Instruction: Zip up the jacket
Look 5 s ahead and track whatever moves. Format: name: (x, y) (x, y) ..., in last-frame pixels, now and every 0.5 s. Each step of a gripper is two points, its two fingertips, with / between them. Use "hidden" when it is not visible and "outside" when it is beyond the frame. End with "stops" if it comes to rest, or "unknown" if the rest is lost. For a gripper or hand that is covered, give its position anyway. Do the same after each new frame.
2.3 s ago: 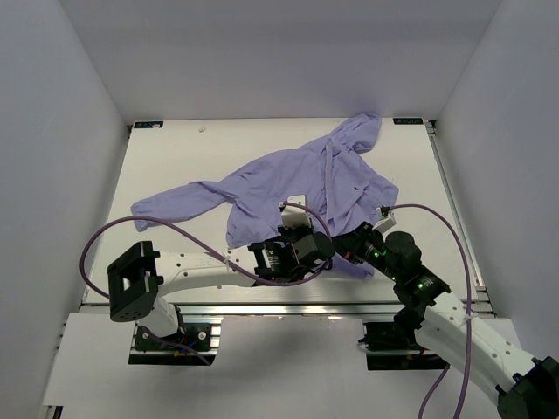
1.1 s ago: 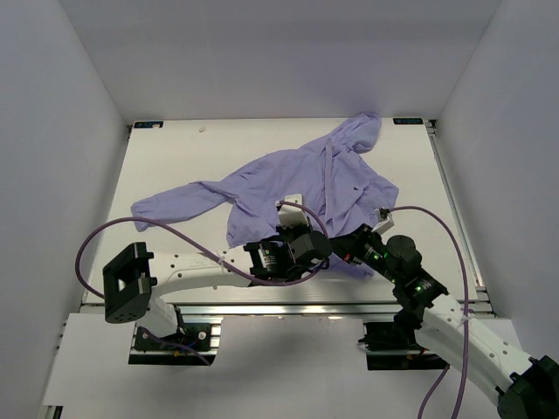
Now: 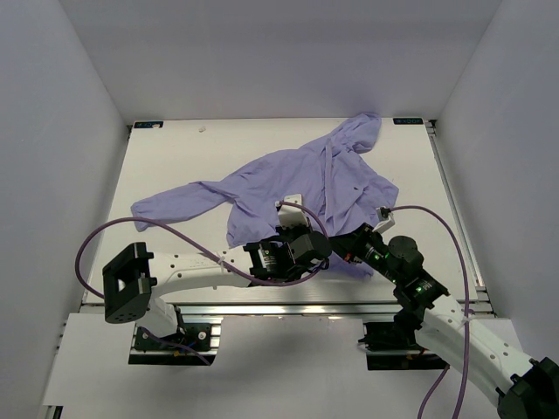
robot's left gripper: (310, 232)/(310, 232) (309, 233)/(309, 233) (306, 239)/(306, 239) (299, 244)/(299, 244) (293, 263)/(293, 263) (293, 264)/(293, 264) (284, 264)/(284, 264) (282, 264)/(282, 264) (276, 260)/(276, 260) (275, 256)/(275, 256) (292, 233)/(292, 233)
robot's right gripper: (324, 239)/(324, 239) (324, 238)/(324, 238) (324, 237)/(324, 237) (328, 272)/(328, 272) (327, 284)/(333, 285) (319, 285)/(329, 285) (308, 276)/(323, 276) (313, 280)/(328, 280) (316, 277)/(319, 277) (316, 267)/(316, 267) (312, 236)/(312, 236)

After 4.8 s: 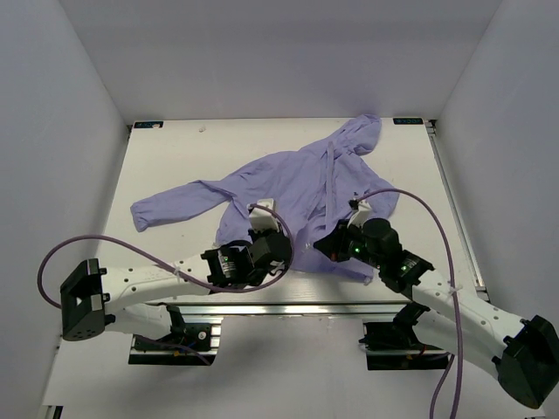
robot's left gripper: (287, 239)/(287, 239) (295, 234)/(295, 234) (295, 232)/(295, 232) (295, 231)/(295, 231) (295, 231)/(295, 231) (296, 231)/(296, 231) (296, 234)/(296, 234) (300, 246)/(300, 246) (296, 252)/(296, 252) (265, 242)/(289, 236) (287, 247)/(302, 242)
robot's right gripper: (314, 244)/(314, 244) (309, 239)/(309, 239) (310, 238)/(310, 238) (311, 237)/(311, 237) (311, 236)/(311, 236) (310, 234)/(310, 234) (312, 231)/(312, 231) (312, 230)/(312, 230) (309, 239)/(309, 239) (310, 243)/(310, 243) (310, 244)/(310, 244)

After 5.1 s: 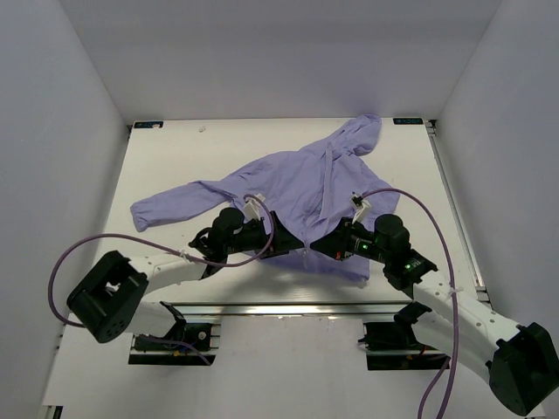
robot's left gripper: (289, 251)/(303, 245) (302, 246)/(307, 244) (303, 244)/(306, 243) (303, 247)/(303, 247) (302, 250)/(302, 250) (301, 252)/(301, 252) (304, 246)/(304, 246) (304, 242)/(304, 242) (304, 243)/(304, 243) (303, 247)/(303, 247) (301, 256)/(301, 256)
robot's right gripper: (311, 244)/(311, 244) (311, 245)/(311, 245) (312, 243)/(312, 243) (312, 244)/(312, 244) (310, 237)/(310, 237) (309, 240)/(311, 240) (310, 255)/(325, 252) (300, 274)/(319, 266) (297, 252)/(309, 248) (304, 252)/(304, 252) (306, 258)/(306, 258)

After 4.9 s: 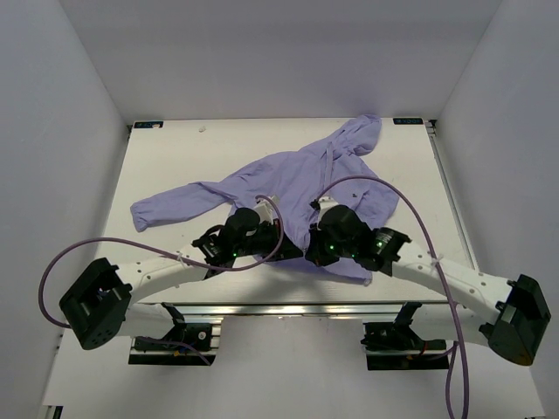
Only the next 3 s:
lavender hooded jacket: (298, 202) (297, 207) (291, 226) (291, 229) (295, 226) stops
robot's left gripper: (302, 254)/(302, 254) (298, 269)/(298, 269) (278, 301)/(278, 301) (274, 305)/(274, 305) (283, 297)/(283, 297) (267, 286)/(288, 287) (214, 213)/(242, 204)
robot's right gripper: (306, 256)/(306, 256) (311, 268)/(311, 268) (316, 249)/(316, 249) (333, 185)/(333, 185) (351, 165)/(351, 165) (349, 126)/(370, 130) (375, 158)/(402, 164)

